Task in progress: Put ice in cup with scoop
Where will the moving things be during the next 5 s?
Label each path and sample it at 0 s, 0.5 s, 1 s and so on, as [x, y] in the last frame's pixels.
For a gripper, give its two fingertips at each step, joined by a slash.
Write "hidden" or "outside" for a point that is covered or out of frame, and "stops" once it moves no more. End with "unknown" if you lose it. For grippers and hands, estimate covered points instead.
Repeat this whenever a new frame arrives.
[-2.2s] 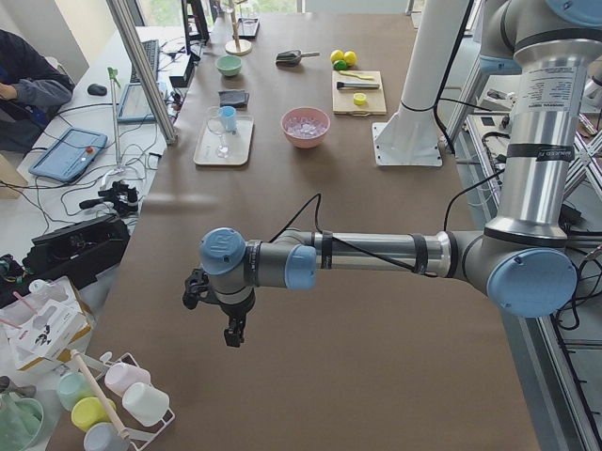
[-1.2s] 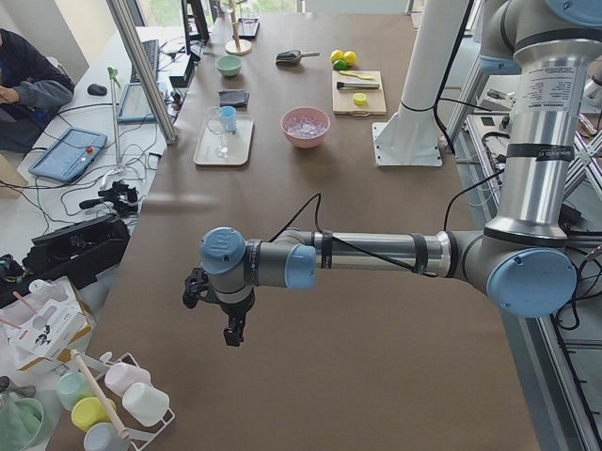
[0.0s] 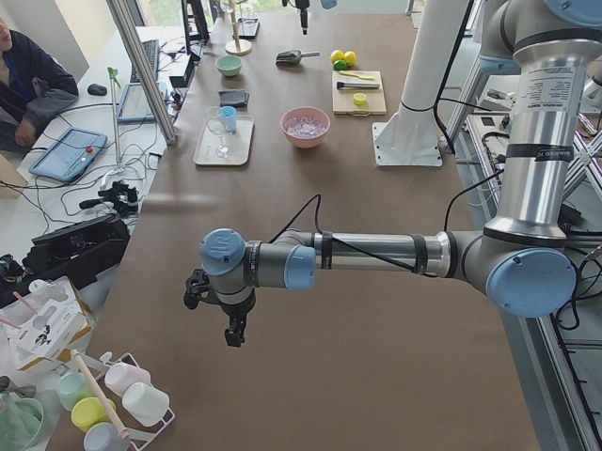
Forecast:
metal scoop: [293, 57] [293, 57] [293, 57] [293, 57] [293, 57] [293, 49] [291, 41] [287, 36] [284, 30] [284, 25] [286, 22]
robot's right gripper: [305, 37]/[306, 31] [307, 50]/[308, 43] [309, 56]/[310, 49] [312, 62]/[313, 54] [313, 64]/[314, 59] [315, 61]/[316, 59] [314, 47]/[314, 45] [305, 36]/[305, 34] [304, 33]/[302, 32] [305, 30]/[302, 29] [304, 18]/[300, 17]

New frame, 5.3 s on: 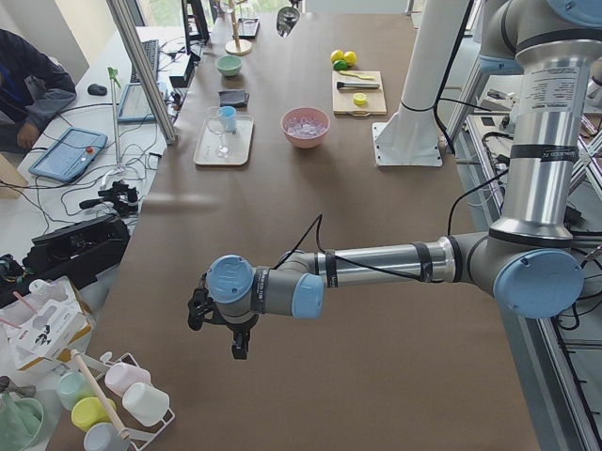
metal scoop: [288, 20] [295, 27] [301, 34] [302, 34] [303, 35] [303, 35] [303, 35] [303, 35] [303, 35] [304, 33] [307, 30]
robot's left gripper: [242, 350]/[248, 315] [251, 354]/[255, 318] [254, 357]/[260, 321] [254, 357]/[260, 322] [254, 358]/[260, 322] [254, 358]/[260, 323] [253, 358]/[260, 323] [253, 358]/[260, 323] [246, 343]/[255, 309] [242, 282]/[259, 258] [241, 248]/[261, 229]

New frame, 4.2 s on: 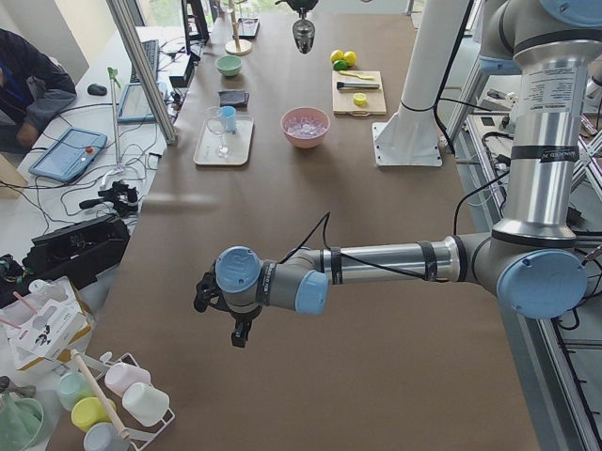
metal scoop: [303, 35] [305, 32] [307, 30] [304, 35] [301, 40] [292, 44] [287, 49] [295, 58] [303, 66] [308, 75] [305, 82]
robot's left gripper: [241, 318]/[254, 288] [241, 262]/[260, 241] [245, 241]/[265, 223] [265, 214]/[286, 203] [277, 197]/[298, 191] [280, 189]/[301, 186] [280, 182]/[301, 179] [289, 172]/[310, 167] [297, 167]/[318, 163] [299, 163]/[320, 160] [300, 154]/[321, 151]
robot's right gripper: [305, 19]/[301, 19] [307, 16]/[303, 16] [310, 14]/[305, 14] [310, 16]/[306, 16] [309, 24]/[305, 24] [295, 32]/[291, 32] [294, 28]/[290, 28] [295, 31]/[291, 32] [307, 47]/[302, 48] [310, 44]/[306, 44] [308, 50]/[303, 51]

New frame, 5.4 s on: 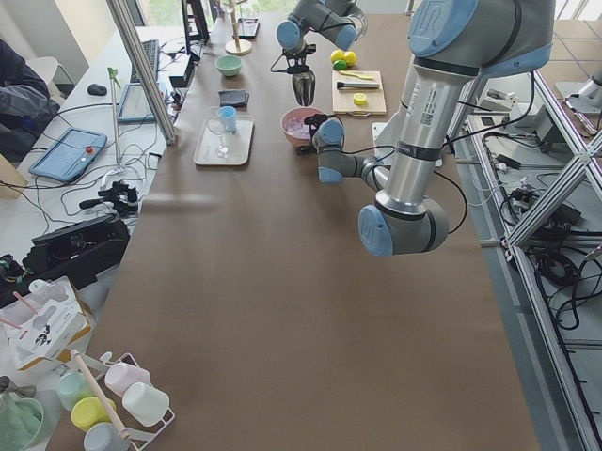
metal scoop: [303, 87] [300, 92] [298, 97] [299, 102] [301, 107] [301, 110] [302, 109] [302, 111] [301, 114] [301, 113] [301, 108]
robot's right gripper: [306, 54]/[302, 55] [302, 63]/[297, 63] [300, 67]/[295, 68] [300, 71]/[295, 71] [304, 76]/[300, 77] [307, 81]/[302, 81] [310, 83]/[306, 83] [310, 89]/[305, 89] [307, 97]/[303, 97] stops

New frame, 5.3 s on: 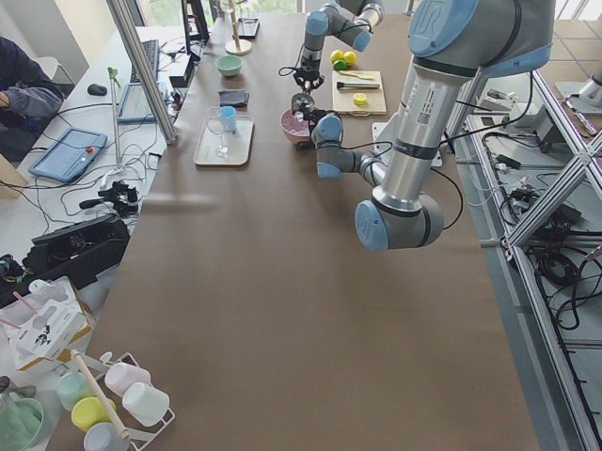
metal scoop: [302, 105] [291, 96] [281, 86] [270, 78] [265, 80] [250, 88] [243, 89] [240, 89] [237, 88] [241, 88] [244, 84]
robot's left gripper: [301, 149]/[321, 145] [301, 149]/[321, 145] [300, 150]/[320, 146] [290, 153]/[311, 149] [271, 172]/[292, 165] [247, 199]/[267, 187] [231, 233]/[247, 212] [238, 276]/[246, 247] [253, 309]/[256, 277] [253, 326]/[263, 294] [255, 341]/[265, 307]
robot's right gripper: [309, 97]/[304, 96] [307, 96]/[302, 94] [295, 87]/[291, 85] [293, 82]/[289, 80] [296, 76]/[293, 74] [278, 83]/[277, 81] [273, 79]/[271, 76] [264, 69]/[263, 67] [266, 73]/[265, 71] [270, 77]/[268, 75] [272, 69]/[270, 67]

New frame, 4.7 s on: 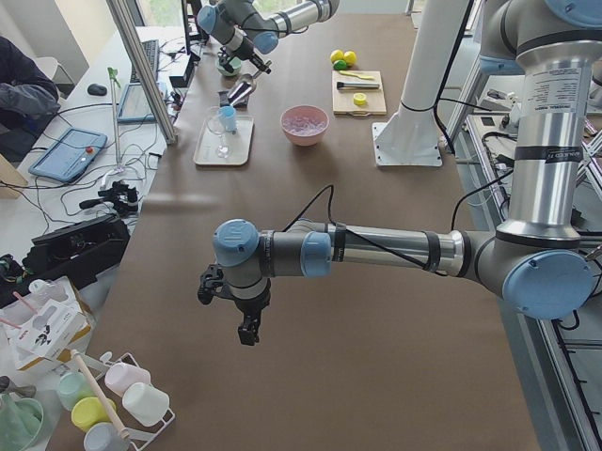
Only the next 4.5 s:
metal scoop: [243, 88] [244, 80] [266, 58] [278, 49] [284, 51] [287, 57] stops
robot's left gripper: [254, 337]/[264, 303] [256, 343]/[266, 309] [257, 345]/[266, 311] [258, 346]/[267, 312] [259, 348]/[267, 313] [259, 348]/[268, 314] [259, 349]/[268, 315] [260, 350]/[268, 316] [259, 349]/[267, 315] [257, 347]/[265, 312]
robot's right gripper: [271, 76]/[269, 74] [281, 60]/[279, 58] [296, 52]/[295, 49] [302, 57]/[301, 55] [307, 59]/[307, 57] [309, 63]/[309, 61] [311, 66]/[311, 64] [310, 67]/[310, 63] [302, 63]/[302, 55] [293, 30]/[292, 22]

